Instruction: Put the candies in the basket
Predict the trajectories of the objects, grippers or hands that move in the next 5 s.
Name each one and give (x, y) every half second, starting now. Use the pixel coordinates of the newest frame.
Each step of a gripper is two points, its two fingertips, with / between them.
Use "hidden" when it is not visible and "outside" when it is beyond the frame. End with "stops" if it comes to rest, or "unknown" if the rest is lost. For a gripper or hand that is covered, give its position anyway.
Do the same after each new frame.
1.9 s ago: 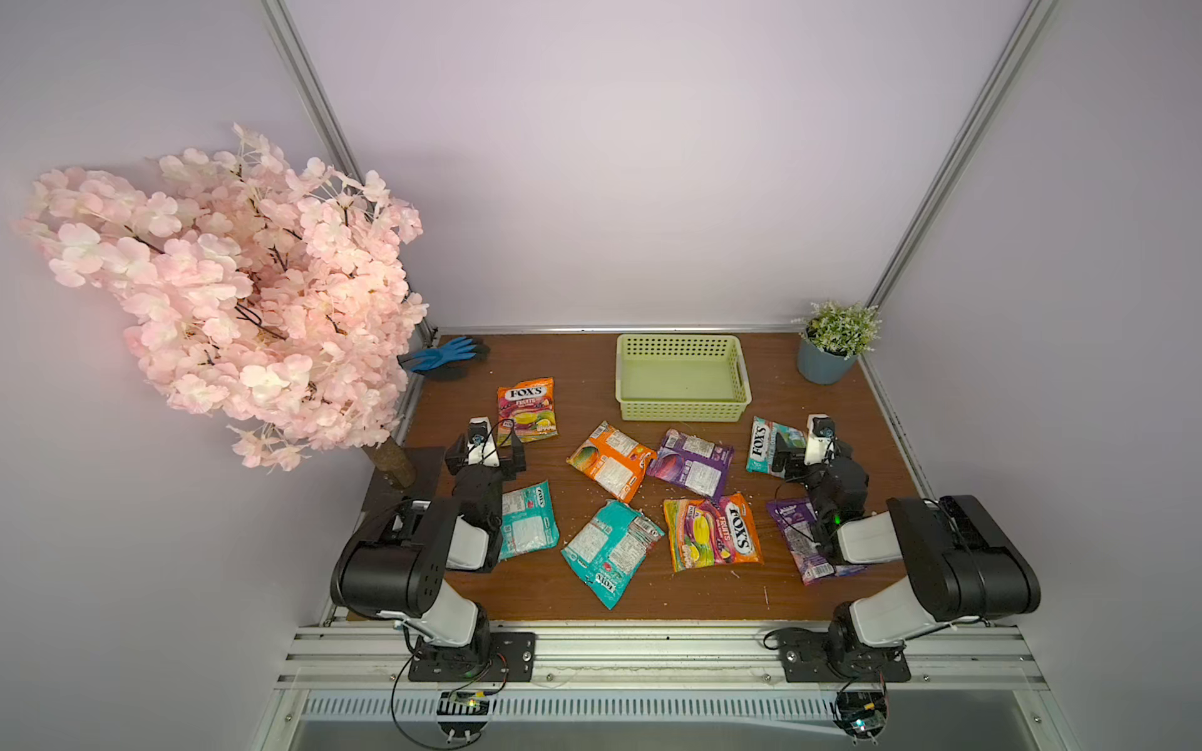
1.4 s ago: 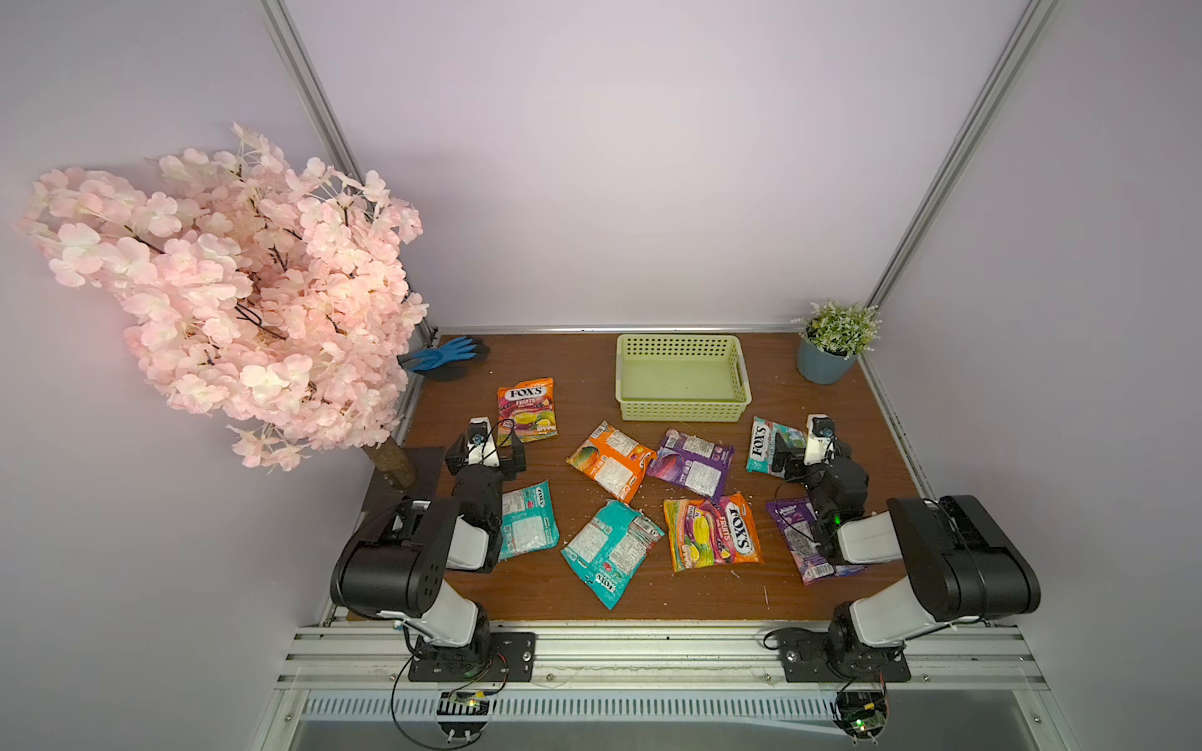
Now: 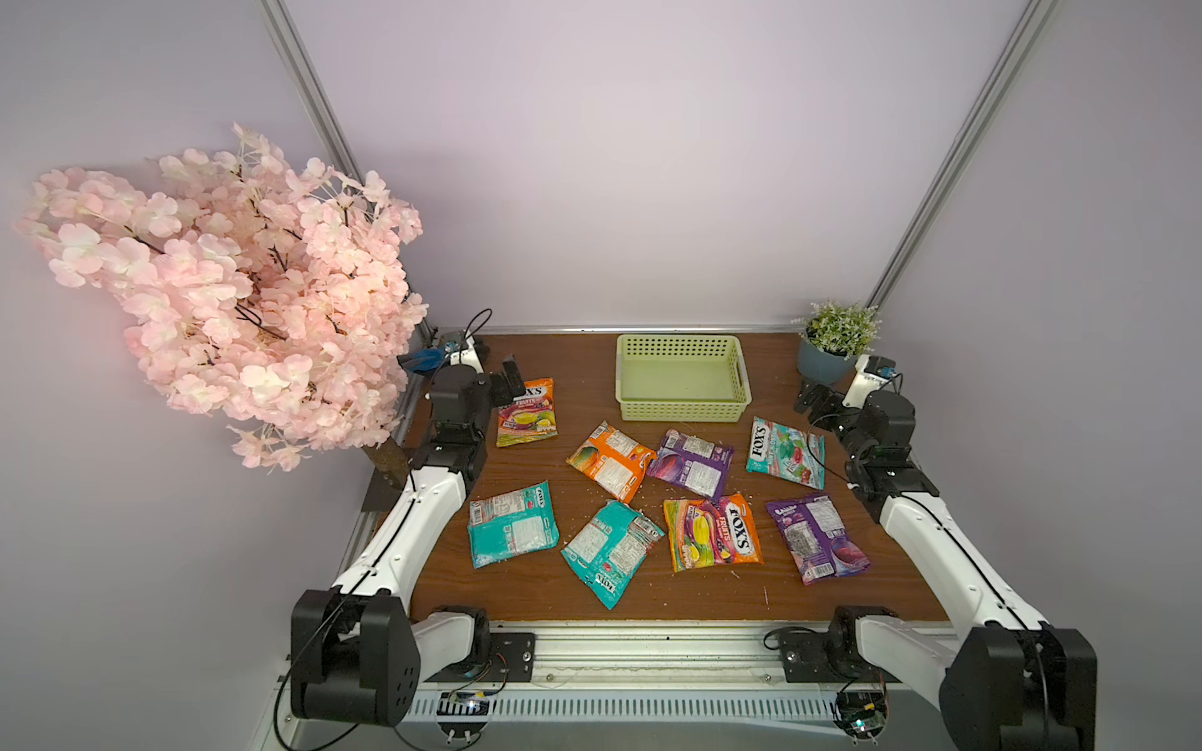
purple candy bag: (691, 462) (691, 462) (691, 462) (691, 462) (699, 454) (702, 403) (691, 376) (661, 376) (650, 382) stops
robot's left gripper: (463, 368)/(511, 357) (524, 420)/(563, 414) (549, 451)/(585, 442) (586, 454)/(619, 451) (592, 441)/(626, 439) (584, 401)/(622, 400) (591, 403)/(617, 399) (603, 405)/(622, 402) (606, 405)/(621, 402) (604, 406)/(619, 403) (589, 406)/(611, 402)
robot's right gripper: (803, 378)/(845, 393) (761, 425)/(796, 441) (719, 460)/(736, 468) (710, 466)/(722, 473) (718, 458)/(720, 458) (712, 393)/(713, 393) (690, 353)/(691, 353) (657, 352)/(657, 353) (639, 360)/(655, 376) (653, 356)/(677, 367) (658, 375)/(682, 379)

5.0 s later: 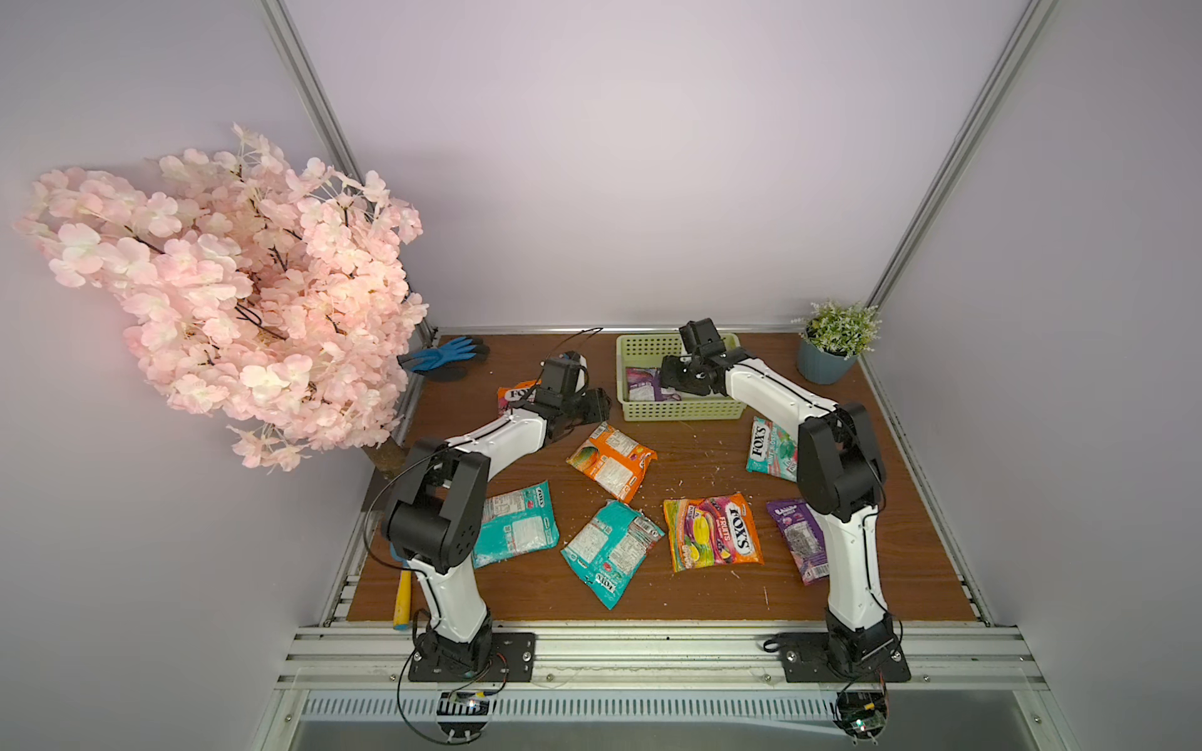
orange candy bag: (612, 462) (612, 462) (612, 462) (611, 459) (624, 422) (663, 371) (690, 357) (700, 367) (704, 377) stops
robot's left gripper: (589, 406)/(611, 402) (573, 445)/(587, 442) (573, 461)/(584, 459) (572, 461)/(584, 459) (563, 424)/(590, 421) (564, 410)/(594, 408) (566, 411)/(595, 410) (565, 418)/(596, 418) (558, 428)/(599, 429) (494, 462)/(541, 447) (528, 505)/(549, 499)
robot's right gripper: (658, 375)/(682, 379) (646, 433)/(667, 433) (638, 449)/(658, 453) (635, 454)/(636, 454) (632, 414)/(633, 414) (687, 329)/(688, 329) (693, 321)/(694, 322) (709, 343)/(717, 352) (721, 342)/(740, 358) (697, 376)/(723, 383) (685, 408)/(724, 412)

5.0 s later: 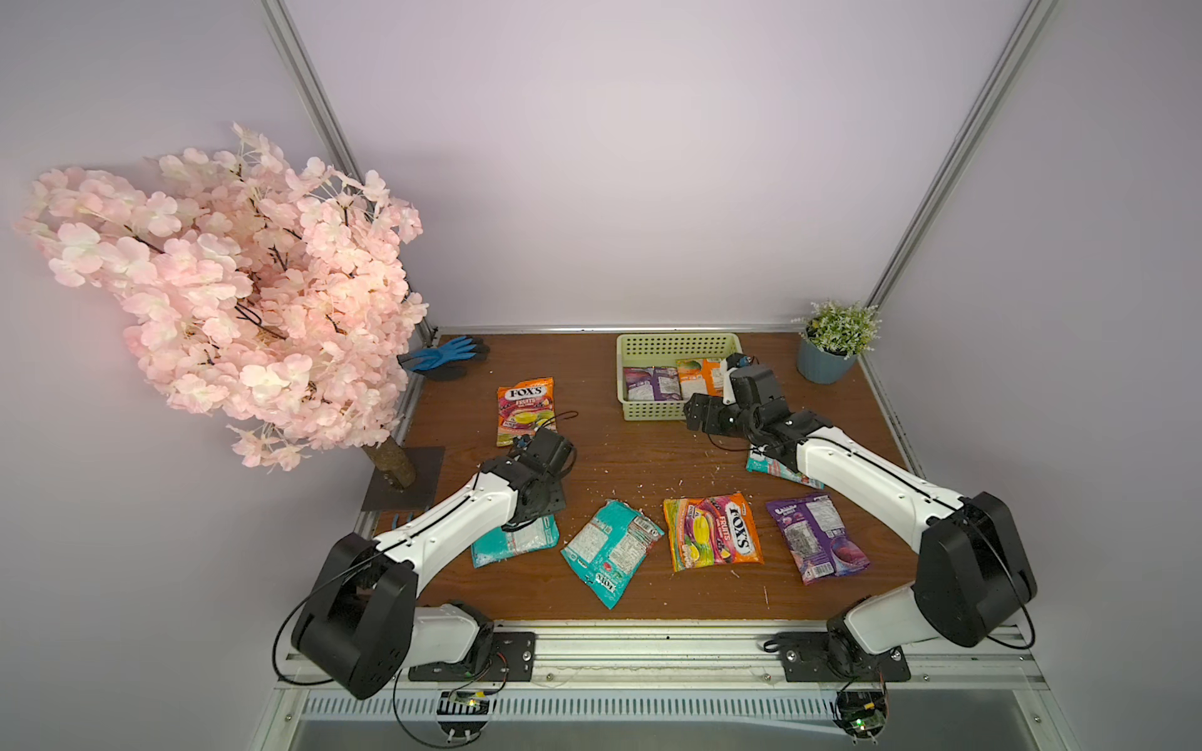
teal candy bag: (513, 524) (513, 524) (511, 524) (566, 459) (619, 386) (649, 349) (655, 355) (661, 355) (659, 367) (655, 370) (649, 371)
robot's left gripper: (528, 505)/(549, 499) (539, 504)/(558, 502) (542, 506)/(543, 506) (559, 444)/(560, 444) (611, 344)/(612, 344) (639, 319)/(639, 318) (645, 317)/(645, 316) (651, 317)/(652, 316) (641, 353)/(642, 352) (642, 366)/(652, 348) (612, 360)/(629, 347)
robot's right gripper: (685, 408)/(724, 412) (691, 408)/(731, 414) (694, 413)/(734, 418) (697, 411)/(737, 416) (702, 408)/(744, 413) (707, 405)/(749, 411) (712, 401)/(754, 406) (713, 404)/(755, 410) (714, 403)/(756, 409) (706, 403)/(746, 408) (669, 363)/(695, 376)

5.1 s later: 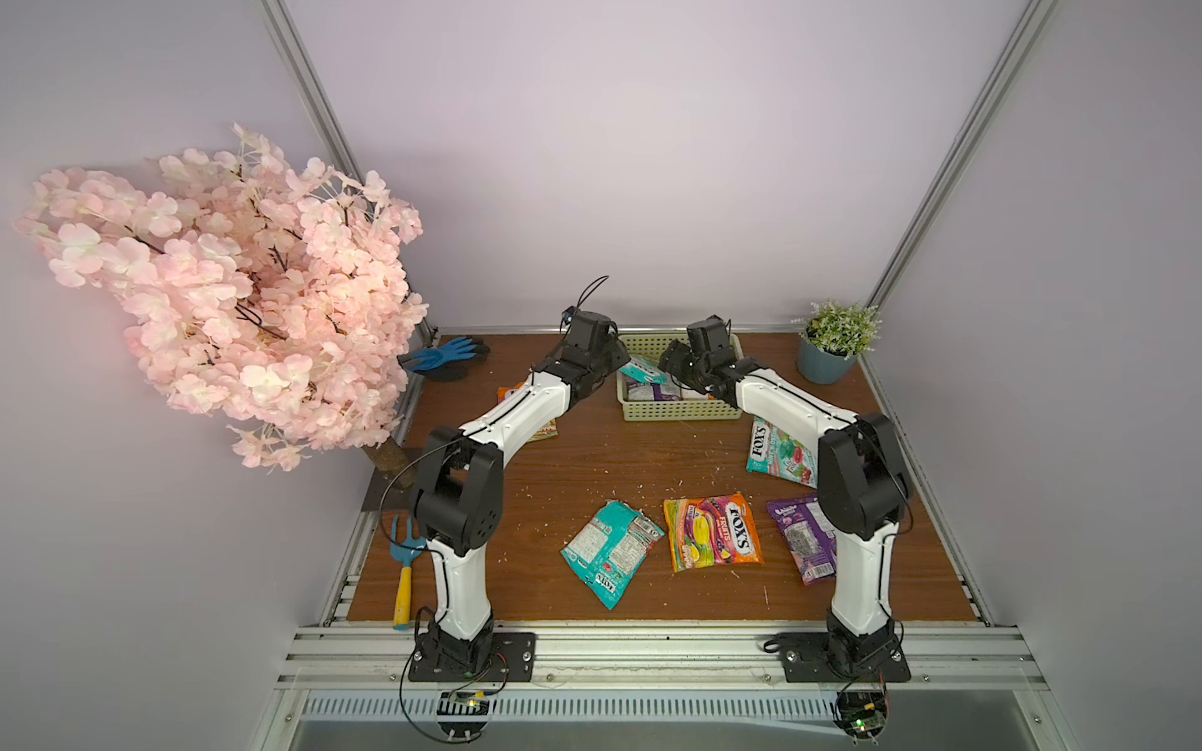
orange and yellow Fox's candy bag: (526, 411) (526, 411) (526, 411) (526, 411) (526, 411) (526, 411) (526, 411) (526, 411) (526, 411) (532, 410) (543, 391)
robot's left gripper: (608, 357)/(627, 346) (614, 358)/(636, 350) (605, 358)/(630, 352) (611, 360)/(625, 357) (584, 351)/(610, 345) (524, 401)/(549, 394) (496, 419)/(520, 413) (496, 426)/(520, 420) (502, 424)/(521, 419) (514, 418)/(518, 417) (526, 384)/(529, 383)
robot's right gripper: (662, 355)/(687, 370) (661, 358)/(680, 380) (658, 362)/(669, 380) (661, 367)/(662, 368) (656, 348)/(658, 349) (658, 356)/(660, 357) (659, 357)/(661, 357) (658, 358)/(660, 357) (664, 348)/(688, 348) (657, 364)/(686, 363) (650, 366)/(680, 365)

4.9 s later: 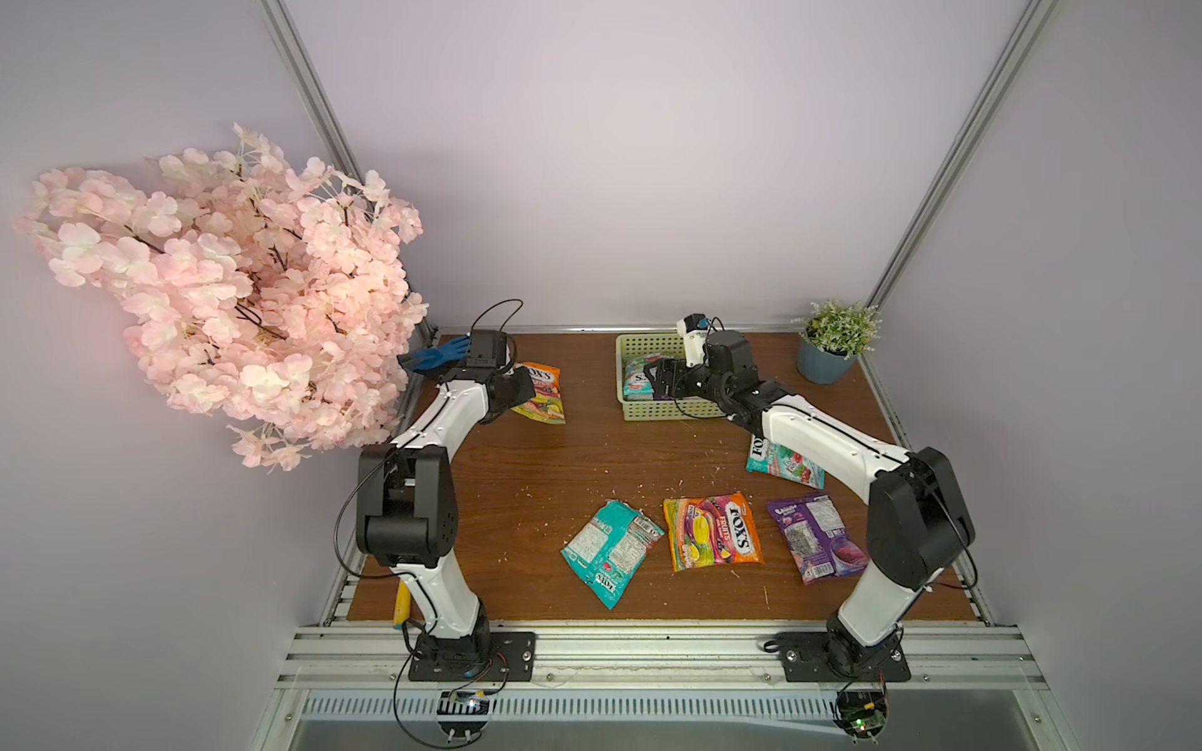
orange and yellow Fox's candy bag: (537, 392) (582, 382) (626, 372) (650, 367) stops
robot's left gripper: (524, 392)/(527, 391) (572, 337)/(574, 336) (634, 345)/(636, 344) (634, 372)/(638, 370) (624, 373)/(637, 367) (630, 369)/(638, 366) (628, 378)/(635, 375) (607, 374)/(623, 370) (576, 492)/(588, 492) (574, 522)/(584, 521) (570, 528)/(580, 527)
robot's right gripper: (646, 368)/(676, 366) (681, 365)/(715, 368) (700, 365)/(735, 369) (702, 372)/(738, 375) (702, 374)/(738, 378) (702, 375)/(737, 379) (700, 379)/(735, 382) (684, 445)/(717, 450) (653, 536)/(683, 552) (628, 544)/(653, 561) (630, 535)/(630, 535)

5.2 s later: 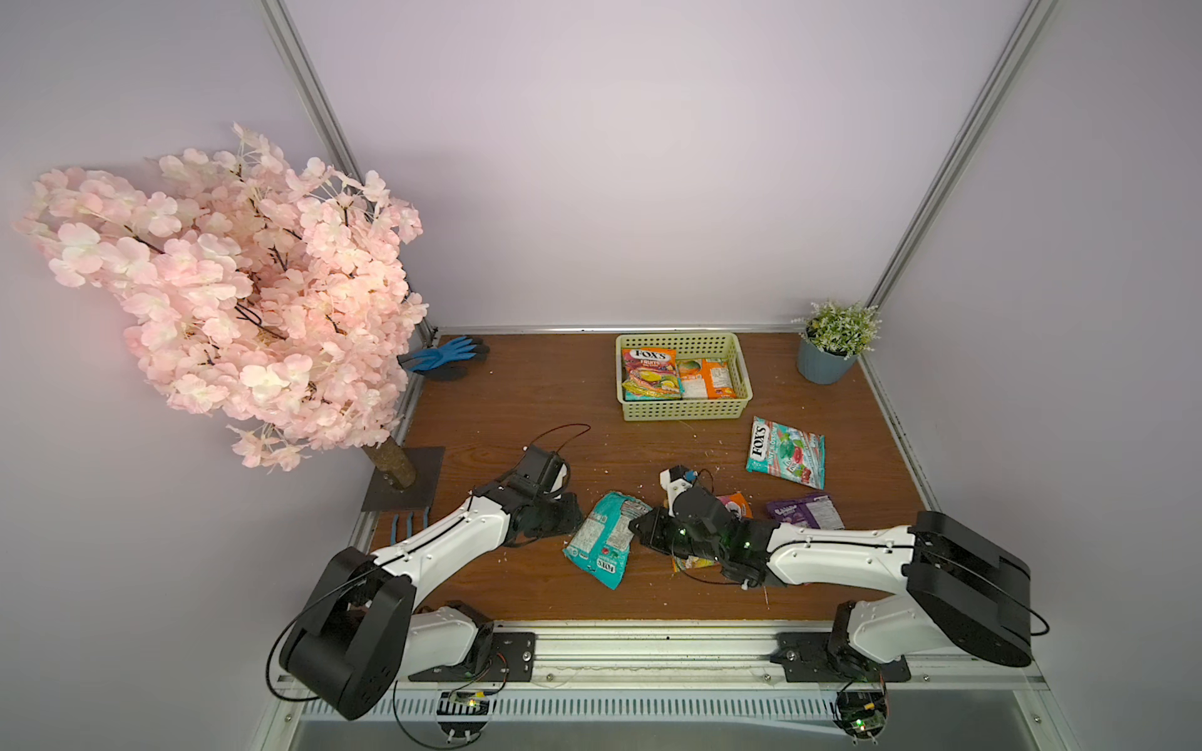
teal candy bag: (608, 537) (649, 451) (704, 377) stops
robot's left gripper: (570, 522)/(583, 520) (555, 435)/(600, 437) (563, 425)/(606, 438) (572, 430)/(613, 446) (573, 431)/(614, 447) (572, 431)/(613, 446) (588, 451)/(618, 457) (644, 503)/(654, 507) (667, 522)/(671, 523) stops
robot's right gripper: (630, 526)/(630, 526) (666, 436)/(666, 436) (718, 362)/(718, 362) (705, 344)/(705, 344) (717, 355)/(717, 355) (712, 362)/(726, 361) (714, 399)/(741, 399) (746, 501)/(774, 510) (732, 516)/(761, 530) (720, 510)/(746, 527) (721, 510)/(732, 518)

